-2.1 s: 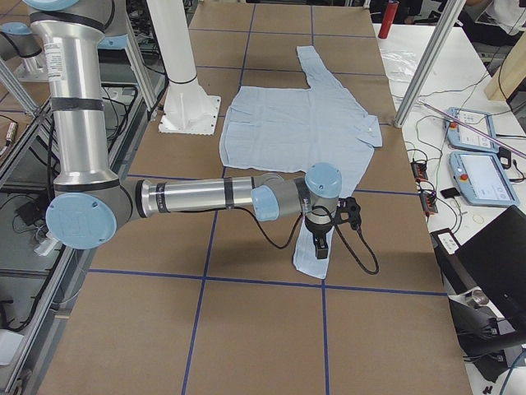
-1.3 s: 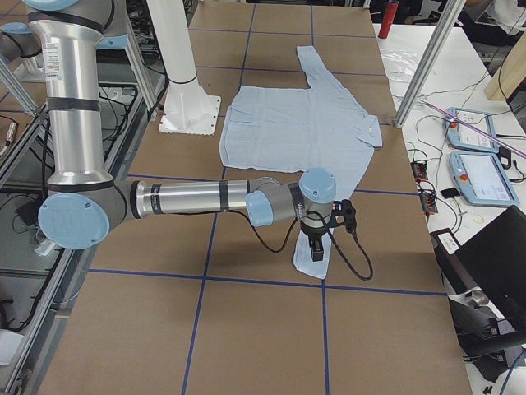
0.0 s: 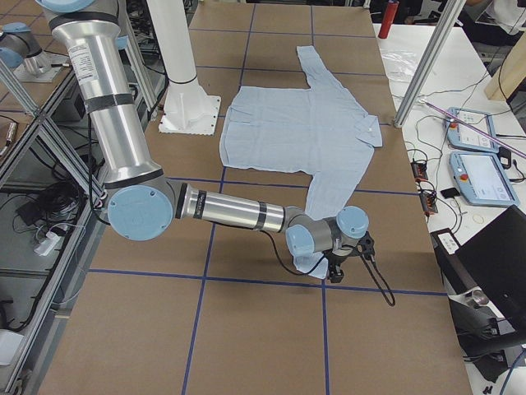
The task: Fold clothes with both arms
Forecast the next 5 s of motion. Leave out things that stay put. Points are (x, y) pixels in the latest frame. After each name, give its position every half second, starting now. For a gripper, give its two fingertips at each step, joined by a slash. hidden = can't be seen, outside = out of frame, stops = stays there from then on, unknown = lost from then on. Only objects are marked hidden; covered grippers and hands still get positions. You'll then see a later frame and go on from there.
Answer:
light blue shirt: (303, 139) (303, 139) (303, 139) (303, 139) (303, 138) (303, 136) (302, 134) (301, 131) stops
robot's left gripper: outside outside outside outside outside outside outside outside outside outside (309, 11)/(303, 17)
robot's right gripper: (325, 253)/(330, 277) (320, 259)/(324, 282) (320, 261)/(324, 281) (319, 265)/(322, 281) (321, 272)/(321, 272) (332, 237)/(332, 237) (325, 171)/(325, 172) (328, 124)/(328, 125) (328, 101)/(328, 101) (326, 94)/(326, 94) (324, 88)/(319, 96)

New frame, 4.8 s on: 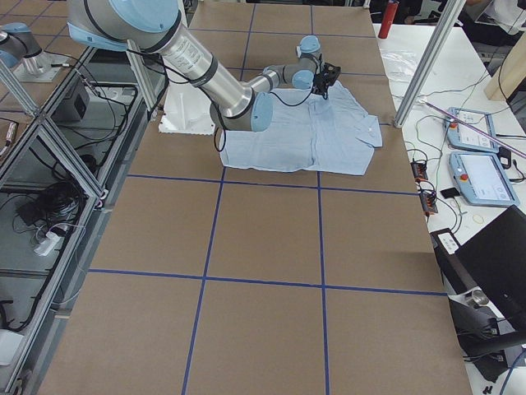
robot's left gripper: (310, 3)/(304, 9) (308, 26)/(304, 32) (310, 38)/(308, 44) (312, 42)/(310, 48) (313, 44)/(311, 50) (312, 45)/(310, 50) (311, 45)/(310, 50) (311, 47)/(310, 50) (311, 48)/(311, 48) (311, 48)/(311, 48) (306, 42)/(306, 46)
robot's right gripper: (324, 91)/(322, 96) (324, 81)/(316, 95) (321, 85)/(312, 100) (317, 94)/(308, 110) (315, 103)/(305, 119) (314, 105)/(305, 121) stops

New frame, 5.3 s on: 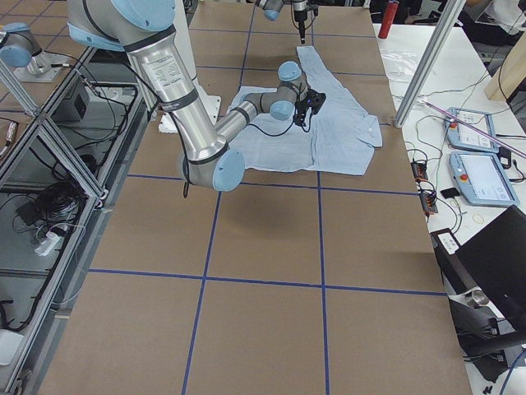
robot's left gripper: (302, 40)/(302, 44) (301, 40)/(303, 44) (298, 45)/(301, 48) (297, 47)/(299, 50) (296, 48)/(298, 50) (297, 49)/(297, 49) (309, 55)/(309, 55) (317, 89)/(317, 89) (315, 117)/(315, 117) (311, 127)/(312, 127) (303, 118)/(312, 118)
robot's right gripper: (314, 110)/(305, 126) (314, 112)/(304, 128) (314, 113)/(305, 129) (315, 113)/(305, 129) (314, 113)/(305, 129) (313, 113)/(304, 129) (312, 118)/(303, 135) (319, 142)/(310, 159) (319, 165)/(311, 183) (318, 170)/(310, 187) (304, 159)/(295, 176)

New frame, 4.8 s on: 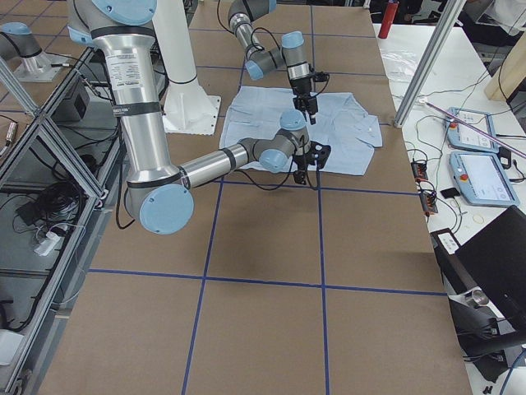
robot's left gripper: (306, 124)/(313, 125) (295, 100)/(303, 100) (294, 87)/(299, 87) (295, 86)/(300, 87) (295, 87)/(300, 87) (295, 86)/(300, 87) (293, 87)/(298, 88) (267, 85)/(269, 89) (250, 84)/(252, 91) (240, 87)/(242, 93) (240, 91)/(241, 92)
robot's right gripper: (313, 166)/(305, 184) (274, 150)/(263, 166) (243, 152)/(231, 165) (236, 159)/(225, 171) (231, 164)/(228, 167) (230, 163)/(226, 167) (227, 164)/(227, 164) (227, 157)/(227, 157) stops

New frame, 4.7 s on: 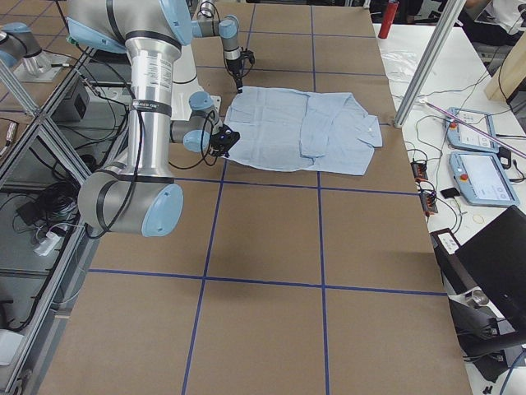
light blue shirt: (300, 131) (298, 129) (295, 128) (294, 127) (298, 127) (304, 127) (316, 128) (317, 129) stops
robot's left gripper: (239, 89)/(241, 93) (241, 91)/(241, 91) (241, 86)/(241, 86) (227, 74)/(227, 74) (237, 60)/(237, 60) (275, 55)/(275, 55) (306, 60)/(306, 60) (324, 78)/(324, 78) (330, 87)/(330, 87) (331, 89)/(331, 89) (334, 86)/(335, 86)
robot's right gripper: (228, 156)/(228, 156) (228, 156)/(228, 156) (227, 151)/(227, 151) (219, 142)/(219, 142) (227, 128)/(227, 128) (267, 126)/(267, 126) (303, 131)/(303, 131) (330, 149)/(330, 149) (343, 160)/(343, 160) stops

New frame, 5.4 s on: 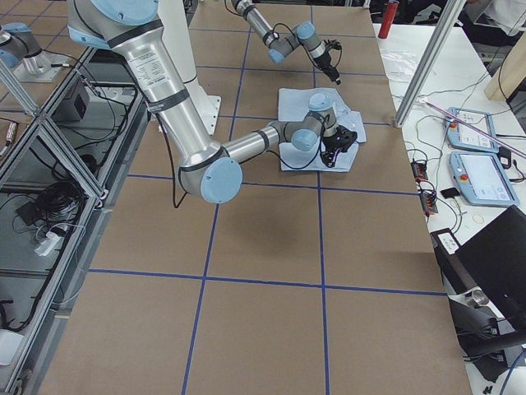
light blue shirt: (320, 130) (320, 130) (320, 130) (320, 130) (318, 130) (314, 131) (303, 133) (280, 137) (257, 142) stops
robot's left gripper: (334, 81)/(339, 84) (335, 80)/(340, 83) (335, 80)/(340, 83) (335, 80)/(340, 83) (335, 80)/(339, 83) (334, 80)/(339, 83) (333, 79)/(338, 81) (307, 75)/(311, 75) (272, 89)/(277, 89) (264, 98)/(269, 100) (265, 103)/(269, 105)
robot's right gripper: (345, 154)/(335, 166) (317, 151)/(304, 165) (295, 156)/(282, 170) (293, 160)/(280, 173) (291, 164)/(283, 172) (285, 166)/(285, 166) (252, 151)/(252, 151) (198, 138)/(198, 138) (208, 127)/(197, 139) (231, 125)/(216, 139) (233, 127)/(218, 141)

